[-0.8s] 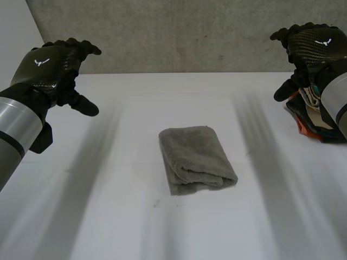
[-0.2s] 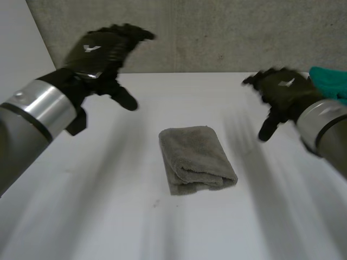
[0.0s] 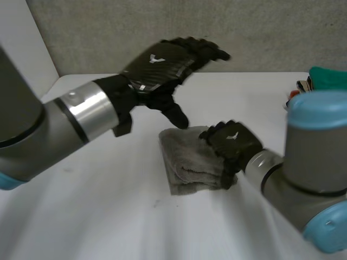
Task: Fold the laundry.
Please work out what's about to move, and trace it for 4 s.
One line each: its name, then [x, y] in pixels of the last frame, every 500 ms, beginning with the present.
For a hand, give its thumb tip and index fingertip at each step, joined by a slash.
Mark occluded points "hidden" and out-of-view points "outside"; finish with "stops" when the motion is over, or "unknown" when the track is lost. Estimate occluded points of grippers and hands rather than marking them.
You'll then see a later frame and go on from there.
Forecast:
folded gray towel: [196, 160] [196, 160] [191, 152] [272, 74] [332, 57] [335, 79] stops
left robot hand: [185, 126]/[228, 57] [212, 136]/[261, 72] [217, 136]/[268, 73] [217, 119]/[273, 46] [216, 113]/[273, 37] [166, 92]/[197, 26] [82, 51]/[73, 0] [25, 157]/[34, 115] [51, 104]/[47, 59]
right robot hand: [225, 187]/[200, 136] [210, 193]/[188, 146] [204, 174]/[187, 138] outside outside outside [290, 53]/[279, 0] [273, 122]/[256, 81] [279, 101]/[266, 57]

